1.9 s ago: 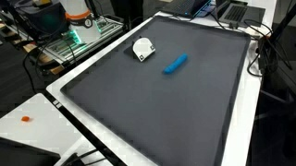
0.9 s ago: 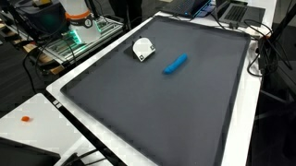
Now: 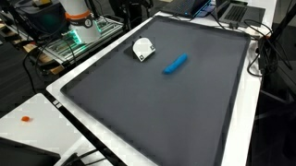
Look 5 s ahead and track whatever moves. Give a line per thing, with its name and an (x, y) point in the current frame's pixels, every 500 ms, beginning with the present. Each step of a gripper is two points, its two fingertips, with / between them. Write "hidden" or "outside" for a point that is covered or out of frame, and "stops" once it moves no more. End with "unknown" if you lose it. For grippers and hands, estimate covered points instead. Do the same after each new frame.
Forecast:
white dough scraper: (144, 49) (144, 49) (144, 49) (144, 49) (144, 49) (144, 49) (146, 49) (147, 49) (149, 48) (152, 35) (158, 24)
gripper: (130, 18)/(148, 17) (131, 31)/(147, 34) (134, 38)/(150, 41) (137, 41)/(153, 43) (140, 41)/(155, 43) (140, 43)/(155, 45) (142, 45)/(155, 47) (147, 47)/(151, 48) (150, 47)/(151, 47) (153, 35)/(154, 35) (160, 19)/(160, 19)

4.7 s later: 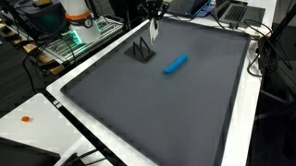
white dough scraper: (154, 30) (160, 22) (166, 15) (168, 14) (170, 14) (178, 22) (186, 35) (190, 45) (189, 49) (188, 51) (186, 52)
gripper: (155, 29)/(156, 29) (161, 16)/(162, 16) (164, 14)/(165, 14) (165, 14)/(166, 14) (167, 13)/(168, 13) (176, 22)/(176, 21) (184, 35)/(184, 35) (188, 45)/(188, 45) (187, 49)/(188, 49) (186, 51)/(186, 50) (184, 52)/(184, 52)

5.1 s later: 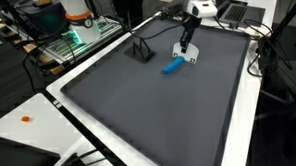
white dough scraper: (185, 53) (187, 50) (188, 48) (189, 45) (186, 49) (182, 52) (179, 53) (179, 53) (179, 53) (179, 52) (181, 50)
gripper: (183, 52)/(184, 52) (183, 52)/(183, 51) (184, 47)/(184, 47) (187, 45)/(187, 44) (184, 49)/(184, 49) (179, 52)/(179, 52) (177, 53)/(177, 53) (176, 55)/(176, 54) (176, 54)/(176, 53) (176, 51)/(177, 51) (179, 50)/(179, 49)

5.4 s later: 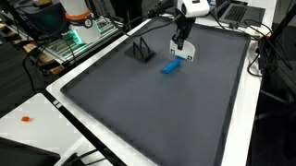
white dough scraper: (182, 50) (180, 54) (178, 56) (177, 57) (176, 59) (177, 58) (178, 56) (178, 56) (177, 57) (174, 58) (170, 59)
gripper: (180, 49)/(180, 49) (177, 53)/(177, 53) (175, 56)/(176, 55) (174, 57)/(174, 57) (173, 58)/(174, 58) (174, 57)/(175, 56) (176, 56)/(176, 55) (178, 53)/(178, 53) (174, 56)/(175, 56) (170, 58)/(170, 57) (168, 59)/(168, 58)

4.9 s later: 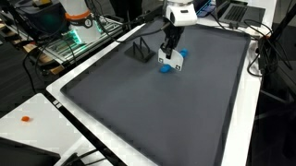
white dough scraper: (171, 59) (169, 60) (168, 61) (168, 61) (170, 56) (170, 43) (166, 34) (159, 34) (152, 38) (148, 42) (147, 46)
gripper: (168, 58)/(169, 58) (167, 60)/(168, 59) (166, 60)/(167, 60) (166, 60)/(167, 59) (166, 57)/(167, 56) (169, 42)/(170, 41) (164, 30)/(165, 30) (156, 31)/(157, 31) (150, 36)/(151, 36) (149, 40)/(149, 40) (148, 44)/(149, 44)

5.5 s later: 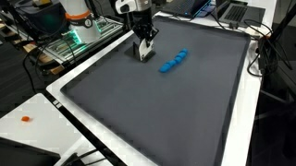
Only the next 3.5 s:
gripper: (147, 46)/(148, 46) (148, 47)/(149, 47) (148, 49)/(149, 49) (148, 49)/(149, 49) (144, 46)/(151, 48) (135, 35)/(151, 40) (135, 26)/(155, 29) (146, 18)/(167, 17)

